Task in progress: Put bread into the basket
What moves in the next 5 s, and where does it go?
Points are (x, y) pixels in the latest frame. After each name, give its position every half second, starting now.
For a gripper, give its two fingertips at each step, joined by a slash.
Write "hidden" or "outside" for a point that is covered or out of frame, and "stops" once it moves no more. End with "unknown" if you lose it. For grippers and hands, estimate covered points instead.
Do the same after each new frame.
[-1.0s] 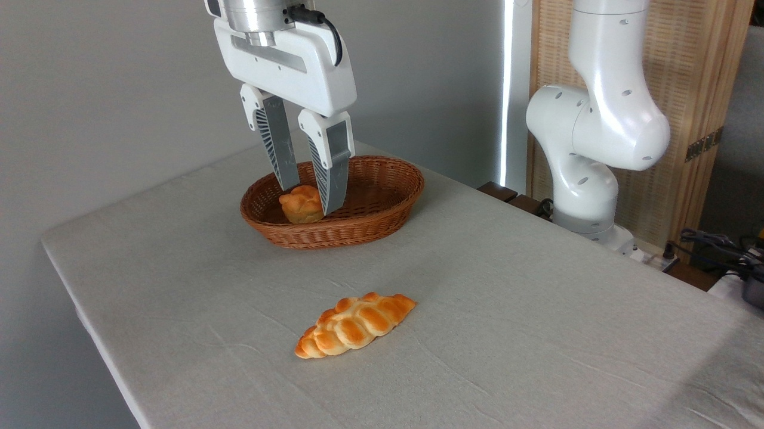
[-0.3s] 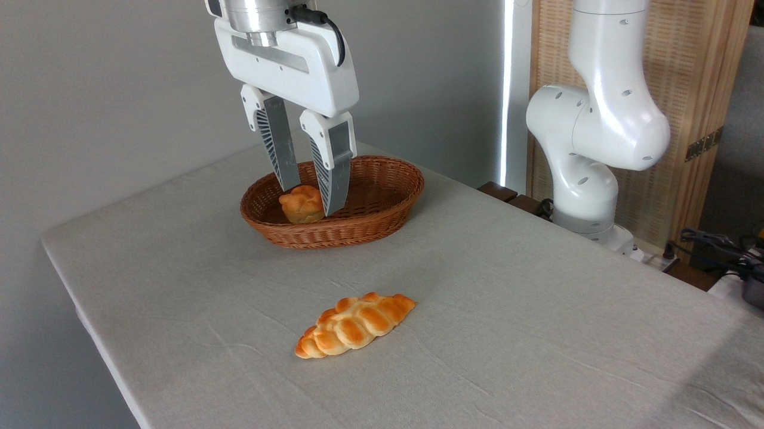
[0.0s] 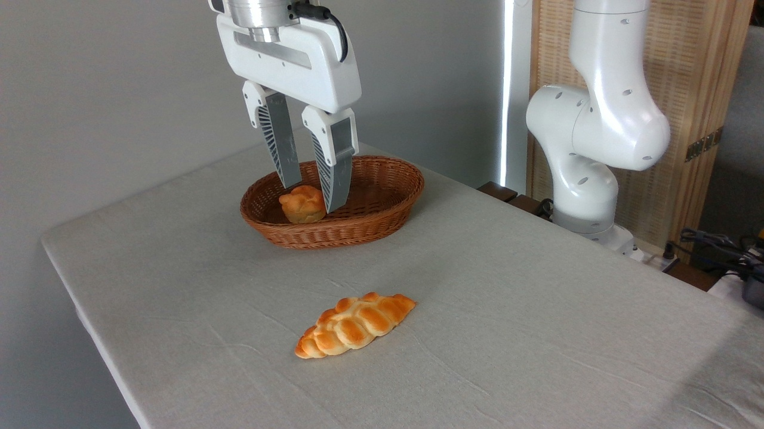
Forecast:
braided bread loaf: (355, 325) (355, 325) (355, 325) (355, 326) (356, 327) (355, 327) (351, 302) (344, 241) (336, 180) (358, 187) (356, 201)
robot gripper: (291, 187)/(333, 212) (321, 224)/(358, 251) (335, 271)/(368, 302) (338, 288)/(368, 319) (339, 301)/(369, 332) (341, 306)/(368, 333) (340, 285)/(362, 307) (336, 225)/(350, 242) (331, 166)/(338, 177) (351, 175)/(358, 186) (347, 185)/(362, 197)

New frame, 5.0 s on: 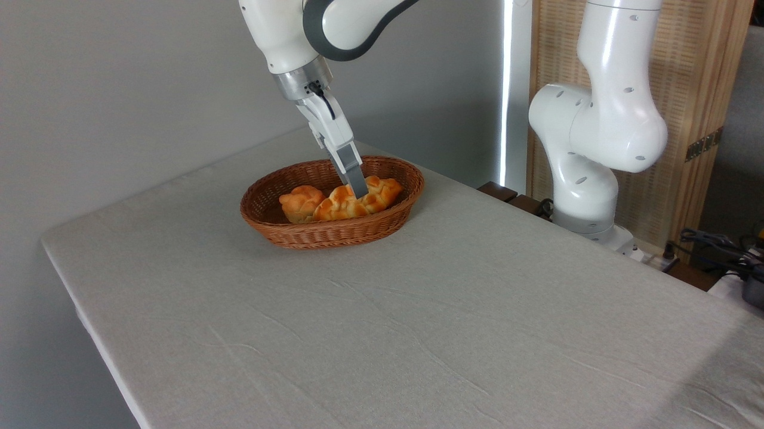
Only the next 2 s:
robot gripper: (347, 185)/(362, 197) (320, 164)/(338, 185) (290, 153)/(318, 180) (278, 163)/(311, 191) (280, 170)/(313, 198)

